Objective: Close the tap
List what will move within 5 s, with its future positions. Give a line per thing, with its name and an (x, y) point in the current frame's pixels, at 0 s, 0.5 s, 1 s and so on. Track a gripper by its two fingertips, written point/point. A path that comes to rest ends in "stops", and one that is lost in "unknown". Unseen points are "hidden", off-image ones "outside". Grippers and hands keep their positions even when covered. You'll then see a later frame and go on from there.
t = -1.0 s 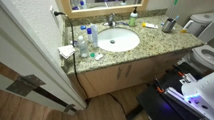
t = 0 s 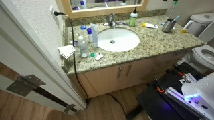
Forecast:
gripper: (174, 0)/(165, 0) (158, 9)/(148, 9) (144, 10)/(133, 8) (134, 8)/(124, 7) (129, 5)/(119, 4) (127, 14)/(117, 15) (122, 14)/(113, 14) (121, 18)/(112, 18) (117, 15)/(110, 15) (115, 14)/(112, 14) (115, 16)/(112, 16)

